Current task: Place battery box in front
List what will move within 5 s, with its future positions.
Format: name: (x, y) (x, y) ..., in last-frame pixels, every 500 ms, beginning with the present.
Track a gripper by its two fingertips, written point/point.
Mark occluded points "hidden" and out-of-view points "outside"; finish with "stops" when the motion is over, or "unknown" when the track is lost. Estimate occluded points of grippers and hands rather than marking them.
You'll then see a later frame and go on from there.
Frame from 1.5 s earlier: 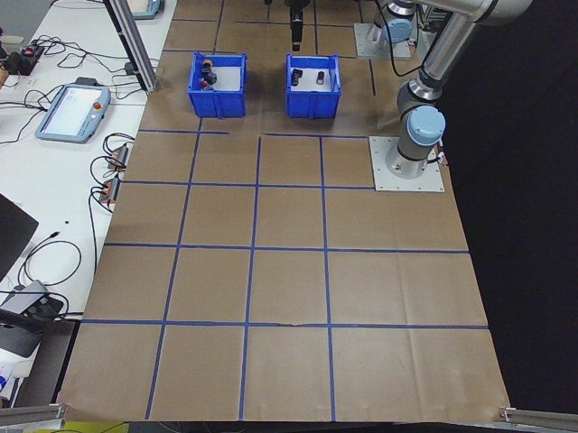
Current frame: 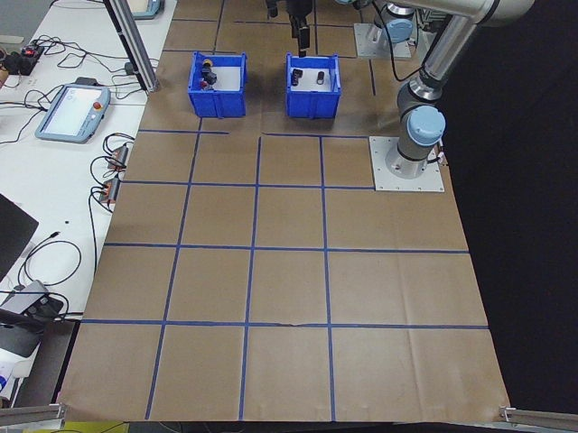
blue bin with colored push buttons: (218, 85) (218, 85) (218, 85) (218, 85) (218, 85) (218, 85) (217, 84) (215, 74) (210, 39) (205, 5) (228, 2)
blue bin with dark batteries: (313, 86) (313, 86) (313, 86) (313, 86) (313, 86) (313, 86) (312, 86) (306, 86) (291, 88) (274, 90) (238, 77)
left gripper: outside outside outside (230, 47)/(255, 47) (231, 62)/(256, 61) (230, 80)/(254, 79) (236, 79)/(249, 78) (240, 77)/(245, 77) outside outside outside
right gripper: (296, 40)/(303, 56) (305, 52)/(320, 62) (313, 65)/(336, 69) (319, 76)/(345, 77) (321, 85)/(345, 86) (322, 90)/(342, 91) (328, 88)/(339, 89) (328, 86)/(332, 86) (314, 85)/(319, 85) (300, 83)/(305, 84) (262, 76)/(266, 77)

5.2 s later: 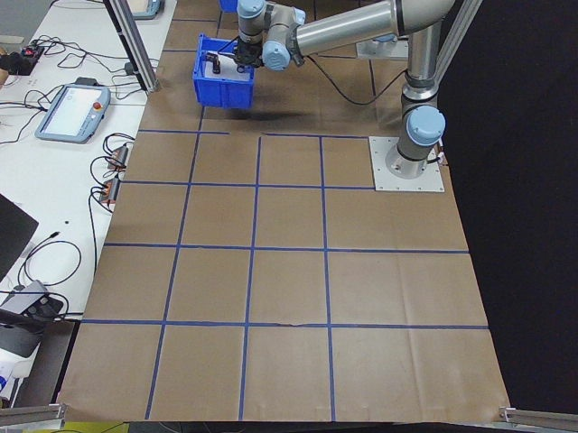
blue bin with colored push buttons: (237, 1) (251, 2) (265, 3) (271, 3) (274, 4) (281, 13) (291, 27) (302, 42) (301, 63) (301, 69) (301, 73)
left gripper: outside outside outside outside outside outside outside (321, 35)/(325, 35) (322, 59)/(327, 59) (321, 65)/(329, 65) (319, 68)/(330, 69)
right gripper: (248, 73)/(252, 75) (243, 74)/(248, 77) (237, 75)/(244, 79) (234, 69)/(246, 76) (231, 60)/(249, 70) (240, 48)/(260, 63) (257, 46)/(268, 62) (275, 50)/(275, 64) (287, 50)/(285, 65) (291, 53)/(289, 67) (294, 55)/(291, 70)

